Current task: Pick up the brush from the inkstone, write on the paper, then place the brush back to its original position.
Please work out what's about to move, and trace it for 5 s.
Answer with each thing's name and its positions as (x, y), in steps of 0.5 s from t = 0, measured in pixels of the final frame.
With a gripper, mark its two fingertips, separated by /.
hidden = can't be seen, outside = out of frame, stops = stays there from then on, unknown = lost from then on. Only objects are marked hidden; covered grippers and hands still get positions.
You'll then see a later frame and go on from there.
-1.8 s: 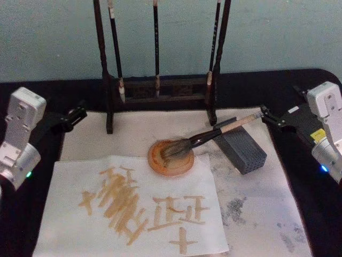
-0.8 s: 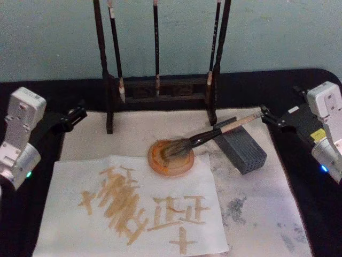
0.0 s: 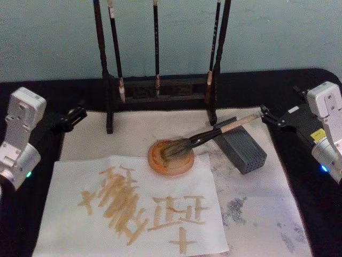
robot's right gripper: (263, 109)/(294, 92) (268, 111)/(298, 95) (276, 118)/(305, 106) (275, 119)/(296, 119) (274, 121)/(287, 130) (271, 115)/(280, 129) (266, 111)/(273, 127) (262, 110)/(267, 128) (257, 108)/(261, 126) (254, 110)/(258, 128) (255, 110)/(259, 128)

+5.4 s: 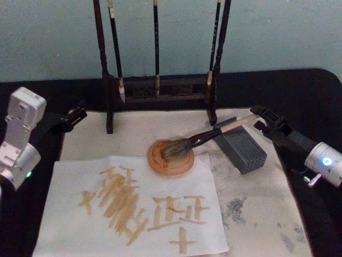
large calligraphy brush with wooden handle: (209, 135) (209, 135) (209, 135) (210, 134) (210, 134) (208, 131) (203, 131) (198, 136) (193, 147) (186, 158) (188, 160)
robot's right gripper: (255, 111)/(258, 126) (256, 116)/(257, 122) (257, 118)/(258, 121) (257, 118)/(258, 121) (259, 115)/(259, 119) (256, 105)/(257, 108) (251, 99)/(252, 101) (244, 98)/(245, 99) (234, 106)/(237, 106) (222, 116)/(224, 116) (221, 119)/(224, 119)

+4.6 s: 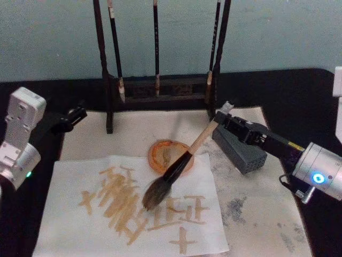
large calligraphy brush with wooden handle: (184, 160) (190, 160) (199, 159) (208, 152) (200, 152) (193, 159) (197, 163) (207, 162) (196, 165) (184, 169) (188, 169)
robot's right gripper: (219, 118)/(222, 117) (223, 119)/(226, 119) (233, 119)/(236, 119) (248, 112)/(251, 112) (241, 109)/(243, 109) (225, 120)/(228, 120) (232, 124)/(235, 124) (251, 123)/(254, 123) (257, 112)/(259, 113) (227, 120)/(230, 119) (218, 130)/(221, 130)

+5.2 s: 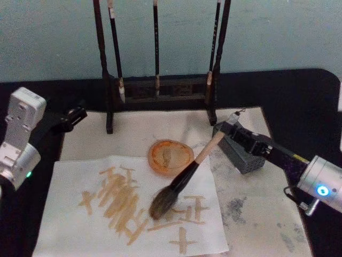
large calligraphy brush with wooden handle: (190, 169) (211, 161) (212, 139) (214, 124) (217, 122) (215, 125) (215, 129) (215, 130) (215, 132) stops
robot's right gripper: (226, 128)/(229, 128) (249, 121)/(251, 121) (255, 98)/(257, 99) (261, 89)/(263, 92) (264, 92)/(266, 95) (260, 98)/(262, 101) (259, 103)/(261, 106) (260, 107)/(263, 110) (261, 111)/(263, 114) (261, 116)/(263, 119) (259, 115)/(263, 120)

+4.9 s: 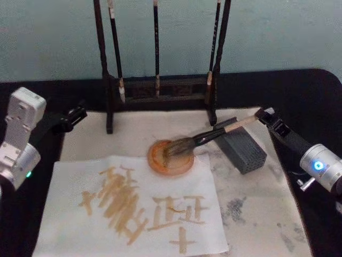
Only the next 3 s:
robot's right gripper: (260, 115)/(263, 120) (260, 111)/(269, 124) (266, 113)/(280, 129) (270, 119)/(290, 130) (248, 127)/(274, 123) (232, 130)/(262, 117) (233, 130)/(262, 118)

